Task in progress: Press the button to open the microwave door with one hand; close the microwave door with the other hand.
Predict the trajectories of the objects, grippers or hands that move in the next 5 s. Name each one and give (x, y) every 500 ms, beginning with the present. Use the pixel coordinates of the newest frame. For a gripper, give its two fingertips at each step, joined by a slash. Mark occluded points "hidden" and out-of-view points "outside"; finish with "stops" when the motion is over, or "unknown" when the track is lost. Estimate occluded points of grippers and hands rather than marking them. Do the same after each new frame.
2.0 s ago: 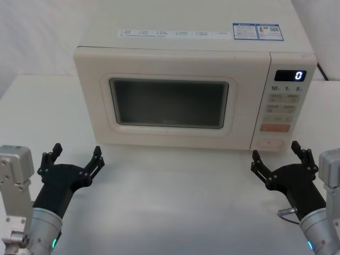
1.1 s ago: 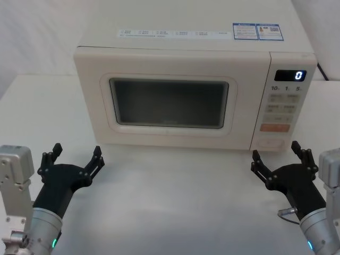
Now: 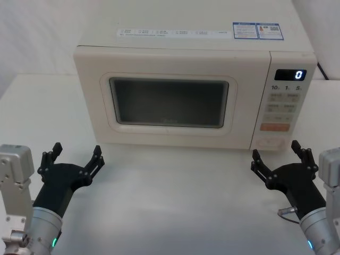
right gripper: (256, 151)/(294, 142) (258, 150)/(292, 142) (267, 148)/(284, 145) (272, 148)/(279, 146) (273, 148)/(279, 147) (274, 149)/(278, 148) (273, 149)/(277, 149) (271, 150)/(276, 150) (268, 148)/(272, 147) (267, 144)/(271, 144) (268, 142)/(272, 141)

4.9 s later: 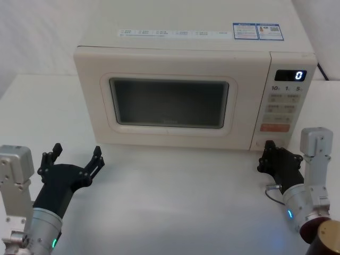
cream microwave door: (172, 98) (172, 98) (172, 98) (172, 100) (161, 122) (126, 150) (106, 157) (110, 156) stops
right gripper: (268, 142)/(272, 141) (269, 140)/(273, 140) (268, 139)/(272, 139) (266, 138)/(270, 138) (266, 138)/(270, 138) (270, 140)/(274, 140) (276, 144)/(281, 143) (280, 147)/(290, 146) (281, 149)/(306, 145) (276, 151)/(311, 145) (275, 151)/(310, 144)

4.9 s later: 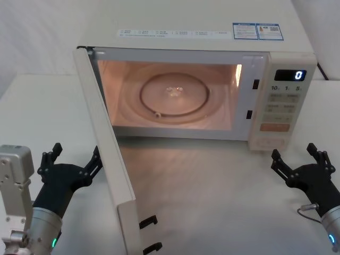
left gripper: (58, 145)/(98, 147) (58, 144)/(98, 147) (58, 144)/(98, 147) (58, 144)/(98, 147) (58, 144)/(98, 147) (58, 144)/(98, 147) (58, 144)/(98, 147) (60, 144)/(96, 146) (67, 144)/(89, 146) (73, 145)/(82, 146) (74, 145)/(79, 145)

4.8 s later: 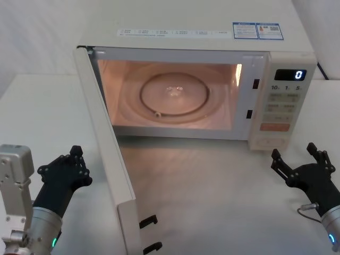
cream microwave door: (110, 156) (110, 156) (110, 156) (110, 156) (110, 156) (147, 145) (161, 135) (165, 130) (169, 123) (173, 114) (173, 107)
left gripper: (75, 147)/(79, 147) (73, 142)/(78, 142) (72, 137)/(76, 137) (77, 129)/(82, 130) (82, 121)/(87, 124) (117, 112)/(121, 115) (140, 104)/(144, 107) (151, 98)/(155, 101) (158, 92)/(162, 94) (165, 84)/(169, 86) (167, 78)/(172, 80)

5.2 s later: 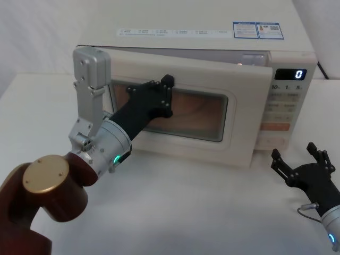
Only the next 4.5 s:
cream microwave door: (173, 105) (173, 101) (173, 99) stops
left gripper: (168, 76)/(173, 78) (171, 73)/(175, 75) (172, 70)/(177, 73) (171, 68)/(176, 70) (165, 75)/(170, 77) (155, 86)/(160, 88) (146, 98)/(151, 100) (118, 114)/(137, 120) (96, 132)/(128, 140) (87, 141)/(122, 149)

